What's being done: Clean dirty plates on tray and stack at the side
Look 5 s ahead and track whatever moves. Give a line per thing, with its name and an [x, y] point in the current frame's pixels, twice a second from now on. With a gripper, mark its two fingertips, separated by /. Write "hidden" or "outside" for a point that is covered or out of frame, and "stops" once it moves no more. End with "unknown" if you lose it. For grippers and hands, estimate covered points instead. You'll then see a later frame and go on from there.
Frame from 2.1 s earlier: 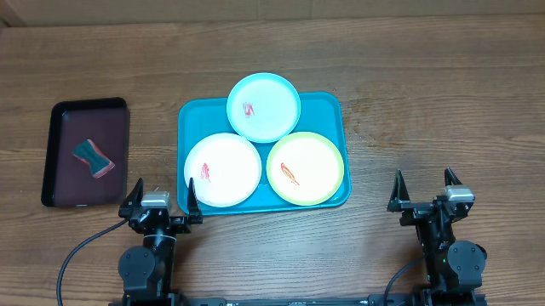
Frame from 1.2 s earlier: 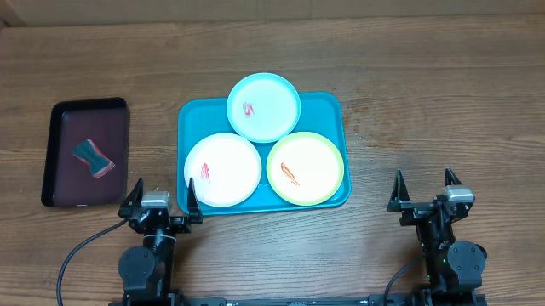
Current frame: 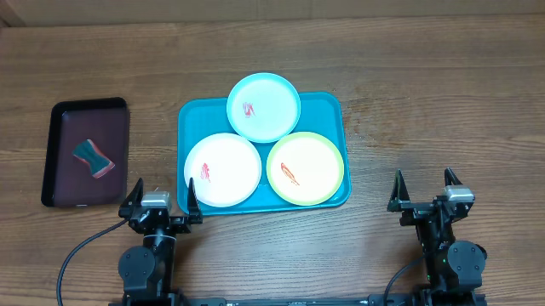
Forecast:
robot's left gripper: [142, 180]/[189, 179] [142, 180]/[189, 179] [146, 174]/[193, 176] [146, 161]/[199, 172] [147, 115]/[195, 120] [115, 115]/[162, 104] [70, 122]/[111, 98] [60, 152]/[94, 124] [77, 168]/[105, 145] [95, 160]/[96, 159] [94, 178]/[114, 160]

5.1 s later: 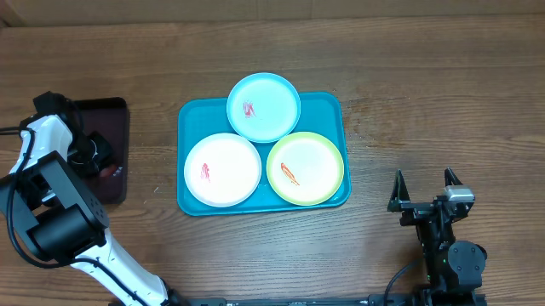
green and pink sponge: [95, 160] [96, 160] [97, 161] [97, 162] [96, 164] [91, 161] [72, 139] [72, 137] [67, 132] [75, 132] [93, 125]
robot's left gripper: [99, 173]/[110, 164] [85, 173]/[113, 146] [93, 155]/[95, 154] [99, 172]/[107, 165] [84, 178]/[114, 152] [96, 169]/[96, 169] [75, 138]/[75, 138] [89, 153]/[89, 153] [85, 152]/[85, 152] [67, 118]/[67, 118] [92, 129]/[92, 129]

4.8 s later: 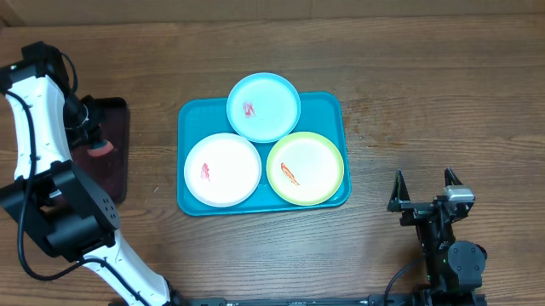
green and pink sponge: [95, 139] [90, 105] [218, 139] [221, 164] [221, 162] [221, 162] [222, 162] [222, 162] [222, 162] [223, 164] [223, 167]
robot's left gripper: [96, 141]/[96, 140] [96, 102]/[96, 102] [221, 135]/[221, 135] [222, 161]/[222, 161] [222, 157]/[222, 157] [222, 156]/[222, 156] [222, 156]/[222, 156] [223, 156]/[224, 156] [223, 156]/[224, 156] [223, 156]/[224, 156] [224, 165]/[224, 165]
robot's right gripper: [399, 171]/[445, 170] [399, 171]/[445, 170] [399, 171]/[445, 170] [399, 171]/[445, 170] [412, 186]/[468, 165] [410, 109]/[465, 91] [308, 101]/[344, 94] [258, 119]/[271, 116] [255, 140]/[263, 138] [254, 152]/[261, 151] [254, 153]/[261, 152]

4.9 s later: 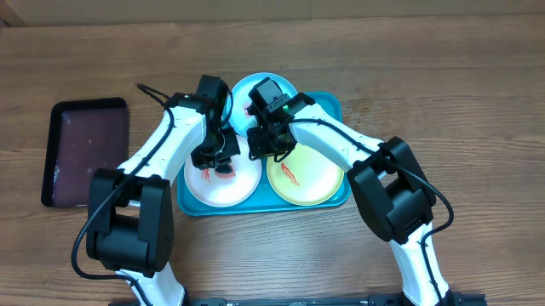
green and pink sponge: [223, 166] [223, 170] [223, 175] [214, 179] [206, 175] [221, 171] [236, 174] [198, 182] [201, 169] [209, 166] [221, 163]
white plate: [222, 170] [222, 170] [222, 170] [221, 171] [225, 168] [230, 167] [228, 169] [214, 167] [221, 159] [225, 157] [226, 157]
light blue plate: [263, 107] [263, 107] [263, 107] [263, 107] [265, 105] [268, 103] [268, 102] [267, 103] [270, 102] [274, 100] [275, 99]
robot's left gripper: [224, 162]/[224, 162] [218, 170]/[232, 164] [220, 169]/[225, 168] [214, 173]/[215, 173] [194, 174]/[194, 173] [228, 162]/[228, 162] [240, 175]/[240, 175] [195, 178]/[195, 178] [202, 162]/[203, 162] [215, 160]/[215, 160] [229, 159]/[229, 158]

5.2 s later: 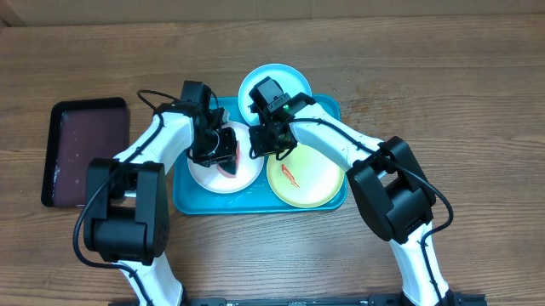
green and pink sponge: [227, 162] [229, 161] [188, 165] [165, 143] [113, 157] [117, 166] stops
white plate: [226, 157] [221, 157] [214, 163] [214, 163] [207, 136] [202, 111] [210, 118] [232, 103] [302, 87] [362, 78] [379, 92]
robot's left gripper: [235, 156]/[235, 156] [233, 155]/[233, 155] [180, 159]/[181, 159] [158, 125]/[158, 125] [106, 149]/[106, 149] [109, 158]/[109, 158] stops
robot's right gripper: [261, 149]/[261, 149] [259, 152]/[259, 152] [252, 157]/[252, 157] [253, 152]/[253, 152] [243, 116]/[243, 116] [233, 94]/[233, 94] [227, 108]/[227, 108] [236, 108]/[236, 108] [309, 73]/[309, 73] [415, 88]/[415, 88] [435, 121]/[436, 122]

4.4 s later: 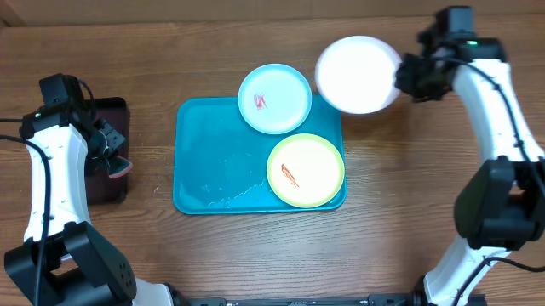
green and pink sponge: [117, 164] [117, 164] [117, 164] [118, 163] [120, 160] [122, 159] [122, 159] [123, 158] [146, 150] [184, 139] [229, 146]
white plate: [359, 75] [376, 89] [393, 104] [400, 110] stops
light blue plate: [275, 99] [275, 99] [275, 99] [275, 99] [275, 99] [275, 99] [263, 106] [240, 123] [233, 140] stops
robot's left gripper: [109, 157]/[109, 157] [109, 156]/[109, 156] [109, 156]/[109, 156] [111, 154]/[112, 154] [114, 152]/[114, 152] [116, 151]/[116, 150] [116, 151]/[116, 150] [118, 150]/[118, 150] [141, 140]/[142, 140] [181, 128]/[181, 128] [233, 136]/[233, 135]
robot's right gripper: [399, 86]/[399, 86] [437, 118]/[437, 118] [415, 110]/[429, 122] [363, 84]/[381, 92] [285, 85]/[309, 78] [299, 87]/[319, 81] [301, 91]/[303, 90] [273, 105]/[273, 105] [270, 128]/[270, 128] stops

